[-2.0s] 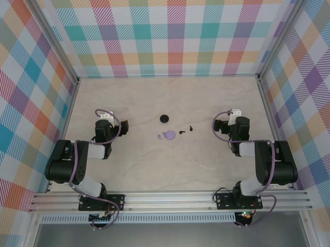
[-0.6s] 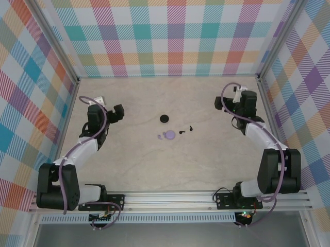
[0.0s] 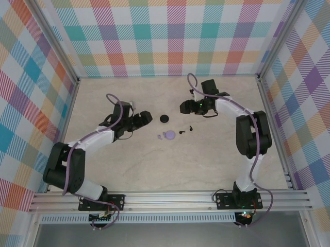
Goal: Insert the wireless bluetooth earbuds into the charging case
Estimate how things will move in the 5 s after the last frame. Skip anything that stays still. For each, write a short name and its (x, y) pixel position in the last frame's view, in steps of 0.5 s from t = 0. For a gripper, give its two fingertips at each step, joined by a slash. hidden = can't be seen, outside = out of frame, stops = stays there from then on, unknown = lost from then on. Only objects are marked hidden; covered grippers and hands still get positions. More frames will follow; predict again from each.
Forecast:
robot's left gripper: (140, 123)/(150, 118) (152, 126)/(158, 121) (159, 121)/(164, 118) (161, 120)/(165, 117) (161, 119)/(166, 116) (158, 120)/(167, 115) (155, 124)/(161, 120) (157, 123)/(162, 119) (159, 123)/(163, 119) stops
robot's right gripper: (181, 110)/(190, 111) (171, 111)/(174, 112) (166, 113)/(169, 114) (166, 115)/(169, 116) (168, 118)/(172, 119) (169, 116)/(173, 117) (169, 116)/(172, 117) (167, 116)/(170, 117) stops

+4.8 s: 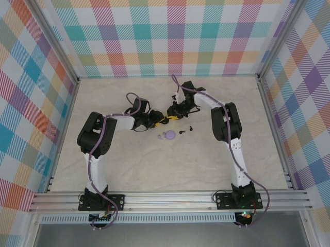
black round charging case: (164, 120) (163, 120) (164, 121) (168, 116) (171, 111) (174, 105) (174, 106) (174, 106) (174, 104) (175, 102) (175, 100)
robot's left gripper: (162, 122)/(165, 119) (162, 122)/(165, 118) (164, 121)/(166, 119) (164, 111)/(166, 110) (168, 99)/(169, 100) (174, 104)/(175, 106) (175, 105)/(176, 107) (175, 105)/(176, 107) (174, 103)/(176, 106) (175, 101)/(177, 104) (175, 101)/(177, 103)
robot's right gripper: (166, 118)/(168, 119) (166, 118)/(167, 119) (170, 119)/(173, 121) (186, 106)/(191, 107) (184, 106)/(187, 104) (178, 108)/(179, 105) (176, 110)/(176, 108) (176, 109)/(176, 108) (177, 107)/(177, 106) (178, 104)/(178, 103) (178, 103)/(178, 102)

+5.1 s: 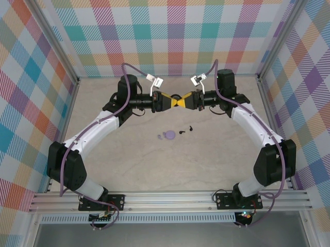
black round charging case: (175, 100) (176, 99) (176, 99) (175, 103) (175, 105) (176, 106) (177, 106) (175, 109) (172, 113) (169, 118) (169, 118)
robot's left gripper: (175, 101)/(177, 102) (175, 100)/(177, 102) (176, 100)/(177, 101) (174, 103)/(175, 105) (175, 105)/(175, 108) (175, 107)/(176, 110) (176, 110)/(177, 113) (176, 108)/(177, 111) (172, 115)/(173, 118) (168, 120)/(169, 122) (168, 120)/(169, 122)
robot's right gripper: (178, 103)/(178, 102) (178, 102)/(178, 101) (179, 102)/(179, 101) (181, 106)/(184, 103) (178, 110)/(182, 105) (180, 107)/(184, 103) (181, 106)/(186, 101) (189, 100)/(198, 96) (192, 113)/(199, 113) (192, 125)/(195, 125) (191, 125)/(193, 125)

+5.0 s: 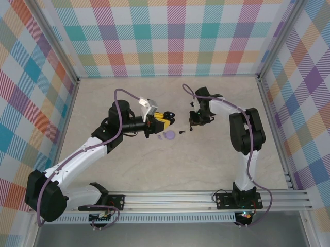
robot's right gripper: (191, 125)/(193, 125) (189, 126)/(191, 126) (187, 129)/(189, 128) (186, 127)/(192, 125) (187, 124)/(194, 126) (188, 129)/(195, 133) (188, 130)/(193, 133) (190, 128)/(194, 130) (187, 130)/(192, 131) (189, 129)/(192, 130) (186, 130)/(193, 131)

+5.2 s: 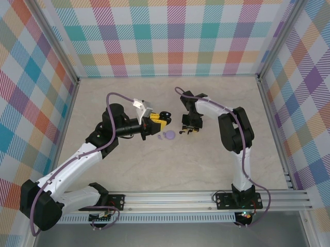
black earbud: (190, 131) (189, 132) (189, 132) (190, 133) (190, 133) (190, 133) (190, 133) (192, 133) (194, 134) (190, 123) (184, 119)
robot's right gripper: (186, 130)/(192, 131) (186, 130)/(192, 132) (186, 131)/(191, 132) (188, 131)/(191, 132) (188, 132)/(192, 133) (187, 131)/(194, 132) (188, 131)/(194, 132) (190, 131)/(193, 132) (193, 131)/(196, 132) (189, 120)/(192, 121) (185, 106)/(187, 107)

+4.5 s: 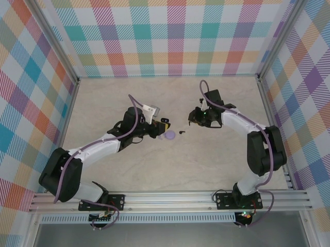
black round charging case: (165, 123) (167, 121) (169, 119) stops
black earbud: (190, 123) (184, 119) (178, 116) (172, 113) (171, 114) (170, 115) stops
robot's left gripper: (165, 125)/(167, 126) (168, 123)/(170, 124) (171, 122)/(172, 124) (170, 119)/(172, 121) stops
robot's right gripper: (189, 120)/(192, 121) (184, 106)/(187, 107) (175, 106)/(178, 106) (170, 109)/(172, 109) (169, 110)/(171, 110) (169, 111)/(171, 110) (169, 112)/(171, 111) (169, 113)/(171, 113) (167, 114)/(171, 113) (166, 116)/(171, 114) (165, 117)/(172, 114)

